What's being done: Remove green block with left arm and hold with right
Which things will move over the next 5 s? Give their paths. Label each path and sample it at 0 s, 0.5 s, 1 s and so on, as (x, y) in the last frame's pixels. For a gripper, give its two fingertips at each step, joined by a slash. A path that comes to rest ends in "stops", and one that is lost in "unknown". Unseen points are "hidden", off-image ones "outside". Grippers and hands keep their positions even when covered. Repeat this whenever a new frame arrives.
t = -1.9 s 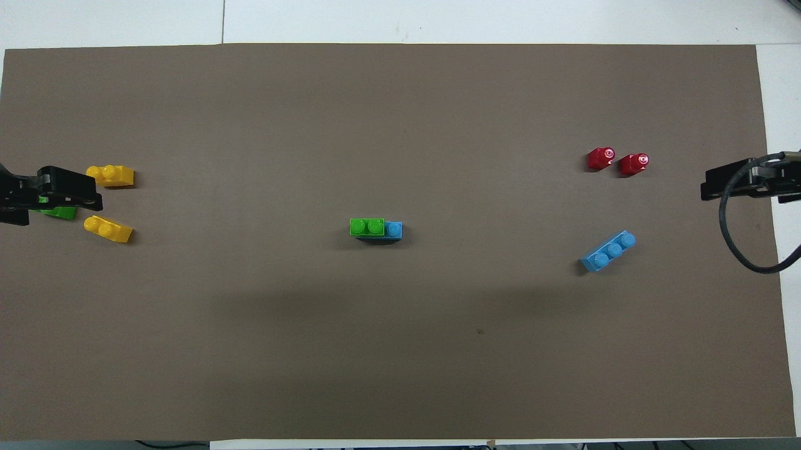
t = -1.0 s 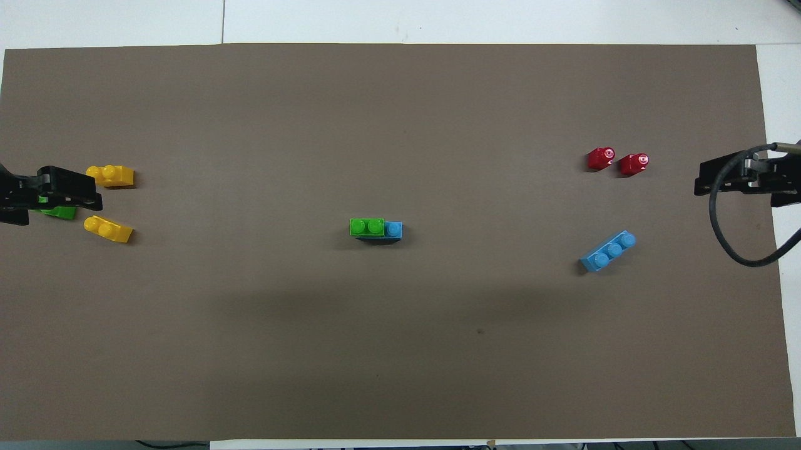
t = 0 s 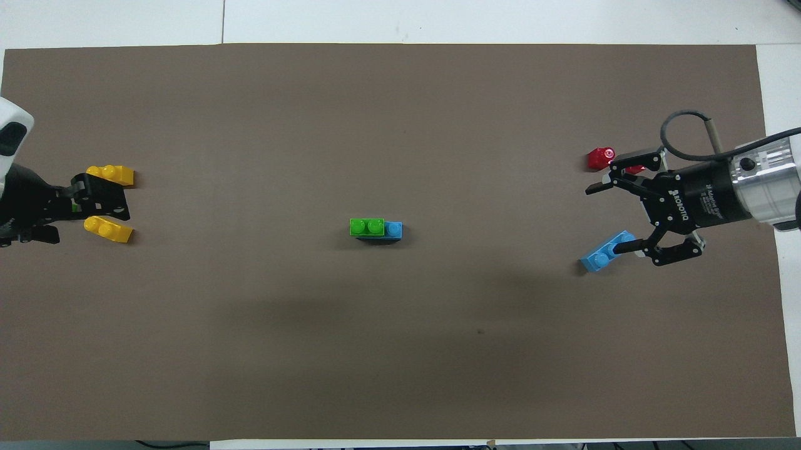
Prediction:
robot's left gripper: (121, 211)/(54, 233) (195, 226)/(140, 267) (250, 211)/(227, 268) (292, 203)/(286, 258) (315, 193)/(316, 245) (331, 192)/(337, 241) (343, 188)/(349, 235) (345, 186)/(351, 232) (345, 189)/(353, 234) (349, 192)/(357, 238) (355, 198)/(362, 243)
robot's right gripper: (614, 246)/(589, 192) (570, 247)/(554, 192) (509, 239)/(499, 184) (458, 244)/(453, 193) (453, 259)/(448, 210) (445, 262)/(440, 216) (427, 261)/(424, 217) (409, 257)/(408, 211) (399, 254)/(398, 209) (395, 253)/(394, 209) (391, 252)/(392, 209)

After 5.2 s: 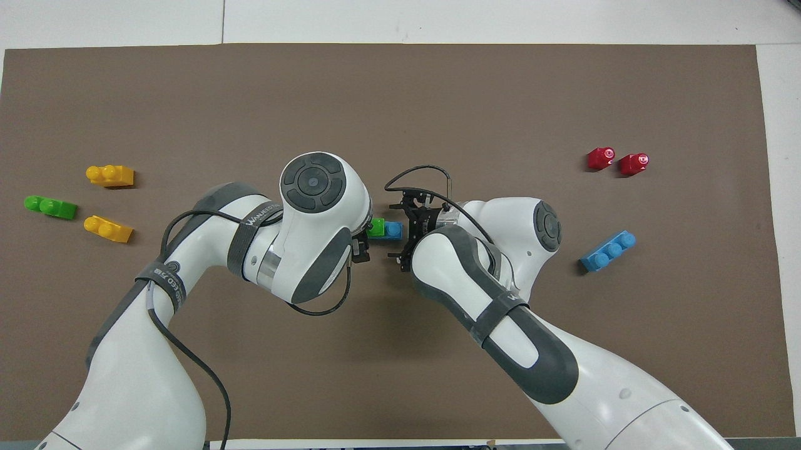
green block: (367, 228) (367, 229) (367, 232) (367, 230) (367, 227) (357, 221) (316, 217) (230, 212) (169, 206) (170, 202) (171, 199)
long blue block: (378, 231) (378, 232) (378, 235) (378, 233) (378, 232) (377, 229) (380, 227) (438, 212) (511, 199) (538, 200) (565, 201)
robot's left gripper: (355, 199)/(362, 243) (354, 201)/(361, 245) (354, 201)/(361, 245) (356, 209)/(362, 247) (360, 220)/(362, 237) (352, 209)/(354, 227) (309, 209)/(309, 229) (213, 196)/(208, 216) (158, 194)/(151, 212) (161, 190)/(154, 206) (171, 185)/(164, 200)
robot's right gripper: (391, 252)/(392, 209) (383, 243)/(384, 224) (383, 242)/(383, 225) (384, 240)/(384, 224) (384, 239)/(384, 222) (384, 237)/(384, 221) (385, 236)/(385, 220) (454, 209)/(452, 193) (534, 208)/(530, 192) (575, 206)/(570, 190) (575, 205)/(570, 190)

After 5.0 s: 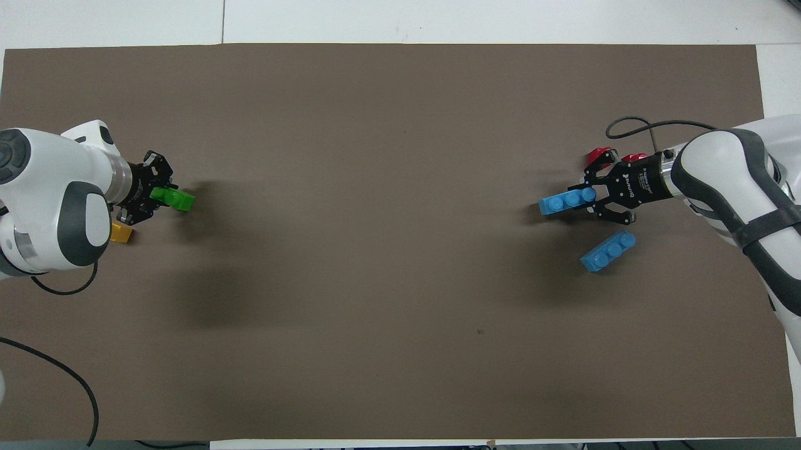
robot's left gripper: (170, 185)/(163, 200) (166, 185)/(159, 200) (164, 186)/(156, 202) (161, 171)/(141, 209) (128, 156)/(102, 201) (93, 148)/(42, 185) (79, 180)/(12, 200) (100, 180)/(29, 187) (89, 179)/(19, 184) (90, 194)/(20, 199) (94, 199)/(24, 208)
robot's right gripper: (574, 205)/(570, 189) (570, 204)/(565, 188) (567, 205)/(562, 189) (570, 211)/(560, 175) (573, 200)/(560, 154) (588, 188)/(563, 144) (612, 181)/(577, 144) (642, 165)/(595, 140) (675, 162)/(616, 151) (708, 174)/(647, 183) (744, 184)/(677, 189)

